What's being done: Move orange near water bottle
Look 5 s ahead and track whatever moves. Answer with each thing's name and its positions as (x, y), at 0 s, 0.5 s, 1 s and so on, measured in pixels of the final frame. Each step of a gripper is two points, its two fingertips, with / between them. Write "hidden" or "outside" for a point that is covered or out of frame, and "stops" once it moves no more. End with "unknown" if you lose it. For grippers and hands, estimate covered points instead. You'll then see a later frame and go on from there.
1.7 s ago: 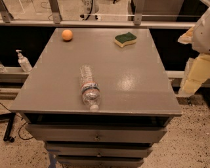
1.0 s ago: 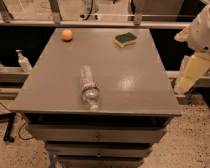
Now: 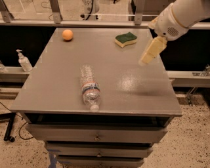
robot gripper with yellow fingers: (141, 63)/(149, 25) (136, 59)/(146, 24) (127, 55)/(139, 25) (115, 51)/(131, 26) (101, 42)/(119, 21) (86, 40)/(102, 17) (75, 41)/(90, 18) (67, 43)/(82, 21) (62, 43)/(77, 24) (61, 42)/(73, 27) (60, 40)/(68, 30)

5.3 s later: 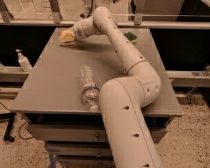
orange: (66, 35) (72, 35) (78, 34) (88, 35) (106, 40) (115, 50) (116, 59) (111, 67) (107, 75) (105, 81) (104, 82)
robot gripper with yellow fingers: (60, 39)/(65, 32) (66, 38)/(71, 31) (73, 37)/(77, 30) (84, 38)/(87, 31) (101, 44)/(105, 36) (110, 55)/(113, 45) (112, 65)/(114, 52) (108, 74)/(108, 60) (105, 83)/(103, 68) (103, 89)/(99, 74) (102, 89)/(99, 74)

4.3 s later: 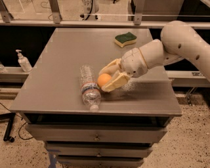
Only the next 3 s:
orange: (105, 81) (104, 81) (103, 82) (103, 83) (105, 84) (108, 85) (107, 85)
robot gripper with yellow fingers: (103, 89)/(100, 73) (102, 89)/(99, 74) (101, 90)/(98, 74) (103, 93)/(98, 72) (112, 102)/(101, 63) (122, 94)/(116, 55) (141, 81)/(141, 44)

